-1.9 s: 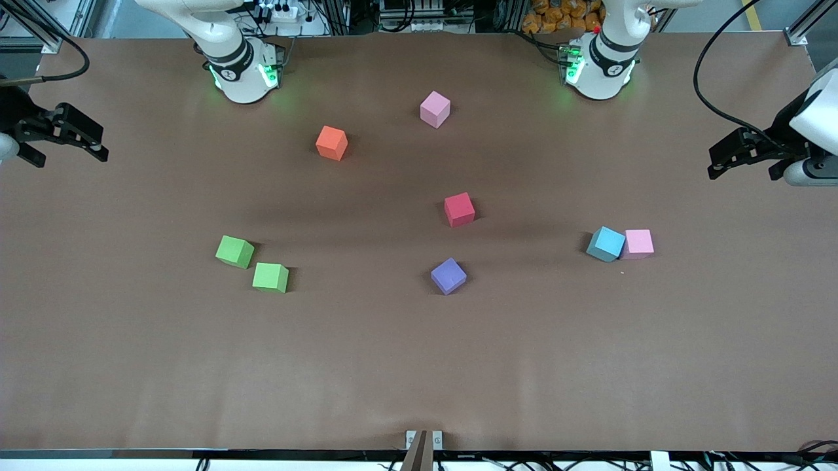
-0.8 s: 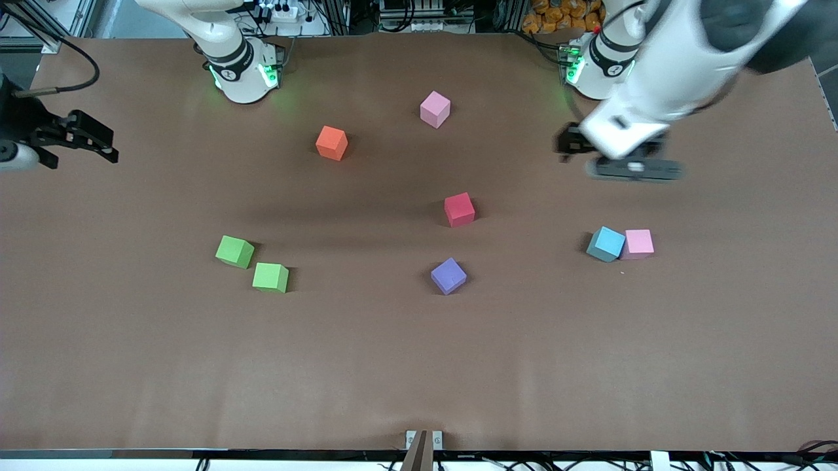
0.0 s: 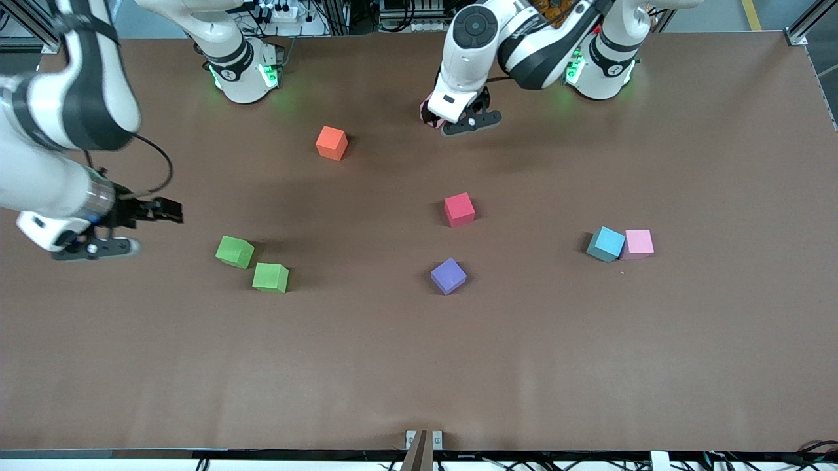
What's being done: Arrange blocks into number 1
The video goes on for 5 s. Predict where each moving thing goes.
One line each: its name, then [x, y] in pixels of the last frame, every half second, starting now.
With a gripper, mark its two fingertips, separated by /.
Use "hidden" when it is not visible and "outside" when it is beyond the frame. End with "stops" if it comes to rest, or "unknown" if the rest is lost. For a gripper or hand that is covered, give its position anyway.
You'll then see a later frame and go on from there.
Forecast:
green block: [234, 251] [234, 251] [234, 251] [234, 251] [233, 250] [230, 249] [228, 247] [227, 247] [226, 247] [229, 247] [251, 246]
robot's left gripper: [435, 124]/[469, 116] [426, 114]/[454, 99] [432, 110]/[457, 94] [431, 107]/[456, 91] [426, 104]/[451, 89] [425, 110]/[449, 94] [424, 112]/[448, 96] [425, 114]/[441, 102] [418, 113]/[435, 107] [419, 113]/[438, 112] [421, 105]/[440, 107]
robot's right gripper: [135, 222]/[179, 217] [172, 237]/[211, 232] [198, 247]/[234, 242] [222, 250]/[256, 247] [210, 249]/[244, 248] [210, 248]/[244, 247] [212, 245]/[245, 243] [210, 244]/[244, 243] [209, 243]/[240, 242] [215, 243]/[237, 243] [223, 243]/[245, 244]

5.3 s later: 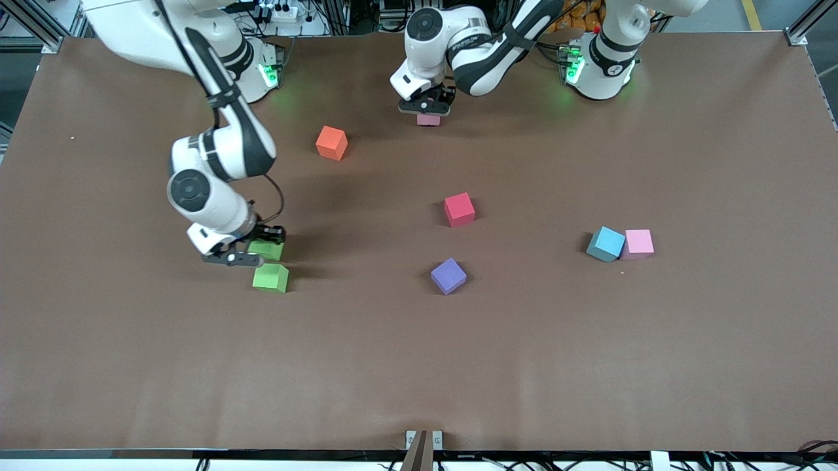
green block: [266, 245] [293, 232] [321, 219] [353, 201] [390, 173] [425, 143] [427, 137] [426, 134] stops
robot's left gripper: [419, 105]/[438, 107] [417, 106]/[437, 107] [412, 110]/[444, 111] [437, 137]/[472, 134] [477, 181]/[514, 177] [476, 198]/[511, 192] [461, 203]/[494, 195] [454, 209]/[486, 202] [450, 211]/[482, 204] [448, 212]/[479, 204] [442, 214]/[473, 206]
robot's right gripper: [254, 240]/[276, 241] [294, 225]/[317, 227] [314, 208]/[337, 210] [332, 198]/[356, 200] [390, 159]/[413, 158] [415, 137]/[436, 137] [416, 131]/[437, 133] [418, 126]/[438, 128] [418, 115]/[447, 123] [396, 141]/[429, 152] [313, 199]/[348, 210]

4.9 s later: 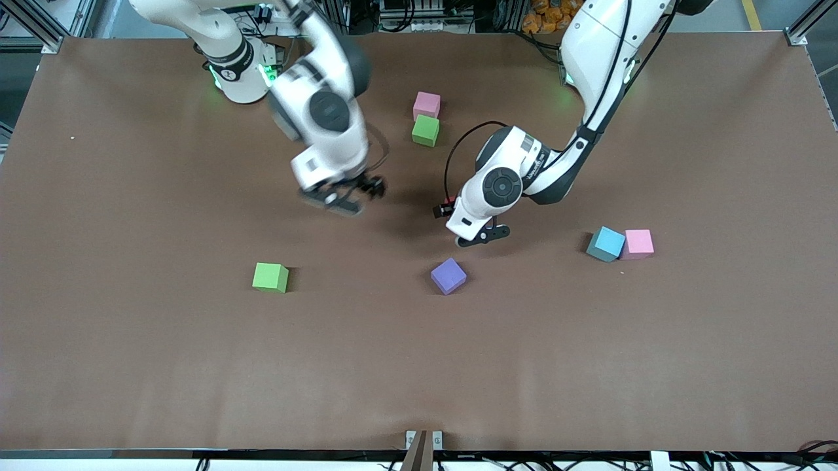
red block: [460, 209] hidden hidden hidden [418, 161] [419, 157] [420, 154] stops
green block: [270, 277] [270, 277] [270, 277] [270, 277] [273, 275] [281, 270] [288, 265] [312, 254] [313, 253] [313, 253] [346, 230]
robot's left gripper: [443, 213]/[474, 205] [447, 213]/[467, 208] [423, 190]/[443, 188] [408, 169]/[426, 170] [406, 158]/[424, 159] [406, 157]/[424, 159] [409, 153]/[427, 154] [411, 150]/[428, 152] [411, 149]/[430, 150] [407, 150]/[438, 152] [425, 178]/[461, 175]
robot's right gripper: [337, 184]/[372, 195] [247, 233]/[284, 238] [231, 255]/[267, 257] [245, 272]/[280, 273] [247, 280]/[281, 282] [253, 281]/[276, 283] [268, 269]/[290, 272] [299, 254]/[322, 258] [299, 254]/[322, 257] [299, 254]/[322, 257] [327, 243]/[350, 246]

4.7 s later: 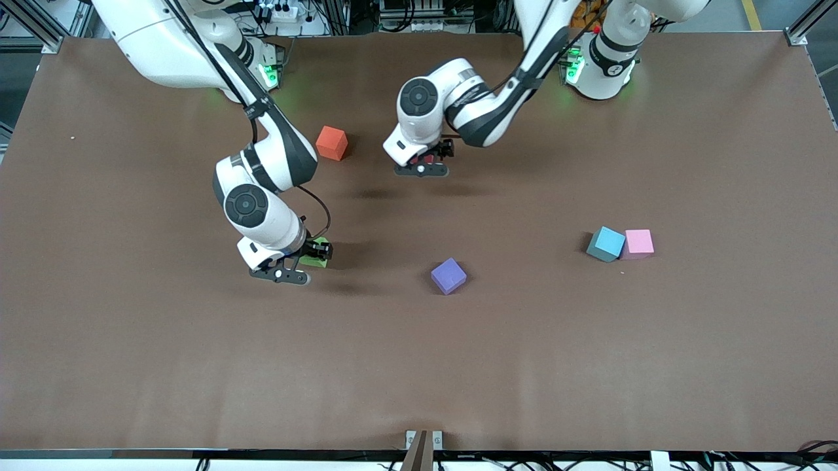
green block: [313, 253] [366, 218] [408, 187] [422, 171] stops
robot's left gripper: [407, 157]/[440, 157] [441, 196]/[477, 189] [483, 237]/[519, 229] [498, 248]/[533, 241] [494, 248]/[529, 242] [481, 247]/[516, 242] [467, 267]/[501, 260] [453, 279]/[486, 270] [443, 283]/[474, 271] [436, 282]/[467, 270] [435, 282]/[466, 270]
robot's right gripper: [300, 254]/[323, 257] [353, 228]/[375, 231] [399, 186]/[421, 188] [411, 172]/[432, 175] [411, 173]/[432, 175] [409, 170]/[434, 176] [392, 181]/[425, 189] [309, 213]/[348, 215] [201, 240]/[241, 233] [170, 237]/[209, 231] [160, 213]/[201, 208]

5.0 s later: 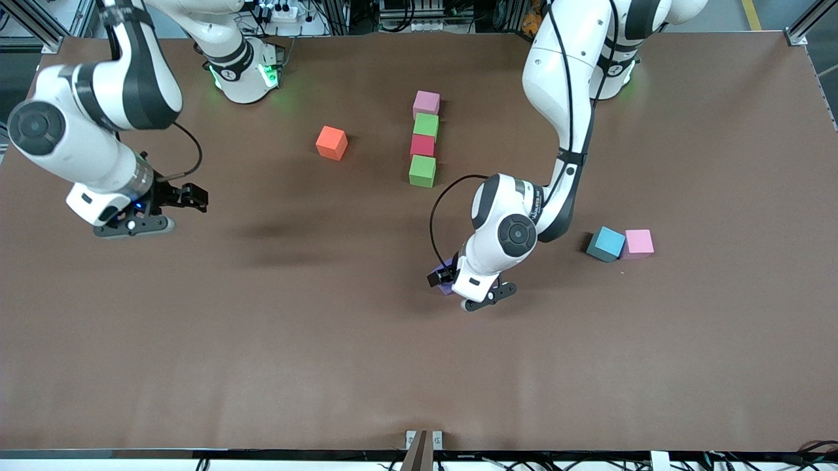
purple block: [448, 275] [445, 274] [443, 274] [441, 273] hidden hidden hidden [424, 207] [424, 203] [421, 197] [420, 194]
robot's left gripper: [435, 282]/[465, 270] [433, 283]/[462, 271] [436, 284]/[458, 274] [422, 269]/[442, 262] [413, 240]/[435, 235] [408, 222]/[430, 221] [405, 208]/[426, 211] [411, 201]/[432, 204] [407, 198]/[428, 202] [407, 194]/[427, 198] [404, 190]/[432, 195]
robot's right gripper: [161, 214]/[203, 209] [136, 207]/[183, 201] [100, 183]/[153, 176] [88, 170]/[144, 162] [53, 165]/[107, 155] [40, 166]/[96, 157] [34, 166]/[92, 158] [37, 166]/[94, 158] [41, 168]/[98, 164] [24, 169]/[81, 168] [11, 167]/[68, 168]

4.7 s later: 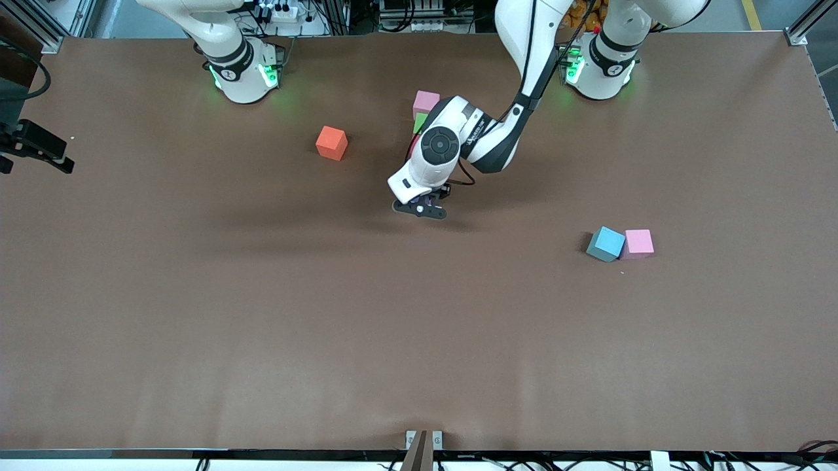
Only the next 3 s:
robot's left gripper: [406, 192]/[427, 196] [402, 191]/[434, 197] [428, 206]/[465, 209] [521, 214]/[565, 210] [645, 206]/[691, 196] [707, 176]/[760, 163] [711, 170]/[766, 161]
robot's right gripper: [14, 169]/[70, 169] [13, 169]/[70, 169] [27, 176]/[84, 173] [61, 181]/[117, 175] stops

